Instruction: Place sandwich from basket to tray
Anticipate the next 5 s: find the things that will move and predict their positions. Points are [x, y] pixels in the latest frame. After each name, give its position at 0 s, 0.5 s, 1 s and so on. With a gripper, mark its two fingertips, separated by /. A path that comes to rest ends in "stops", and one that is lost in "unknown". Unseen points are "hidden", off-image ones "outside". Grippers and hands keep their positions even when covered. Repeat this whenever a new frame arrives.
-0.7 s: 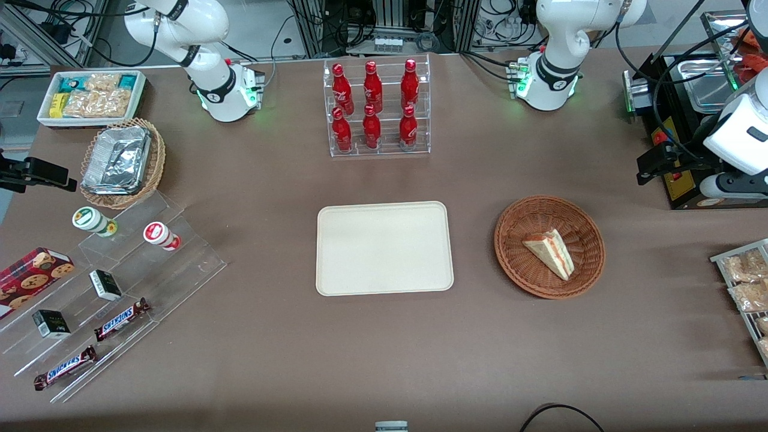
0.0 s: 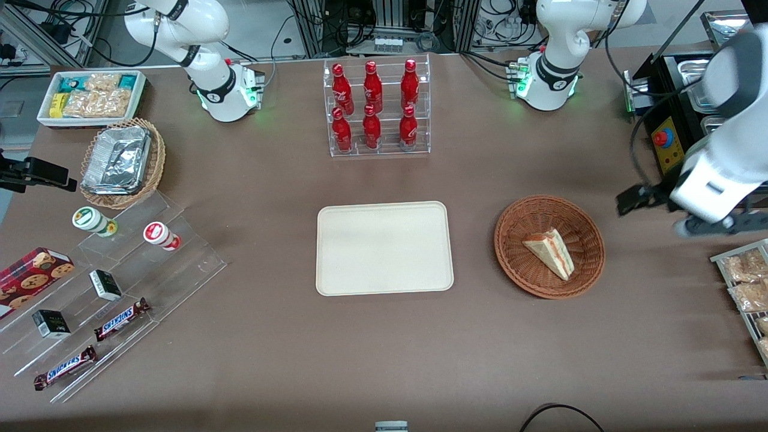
triangular sandwich: [551, 252] [551, 252] [551, 252] [551, 252] [553, 253] [549, 253] [512, 247] [460, 247] [407, 246] [380, 246] [380, 246]
gripper: [622, 210]/[668, 206] [571, 242]/[599, 221] [551, 250]/[573, 227] [543, 254]/[563, 232] [537, 256]/[554, 238] [555, 245]/[563, 238] [488, 227]/[493, 225] [403, 225]/[409, 224] [379, 232]/[385, 232] [377, 234]/[385, 234] [366, 230]/[397, 230]

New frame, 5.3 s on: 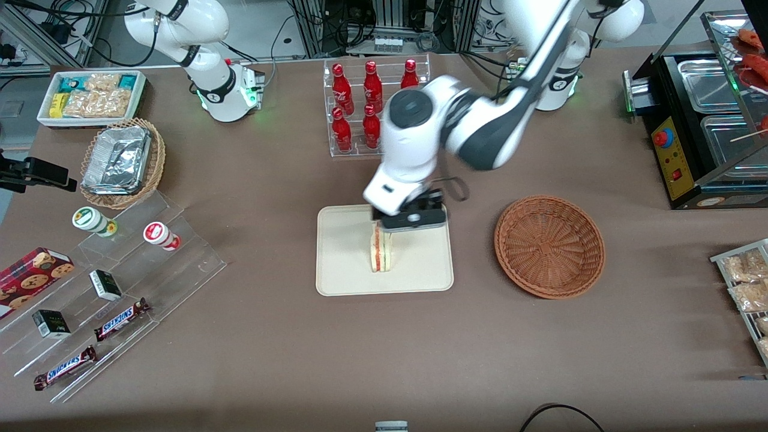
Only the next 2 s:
gripper: [388, 225]/[426, 221] [500, 218]/[544, 207] [609, 173]/[660, 170] [640, 171]/[692, 170] [655, 172]/[708, 173]

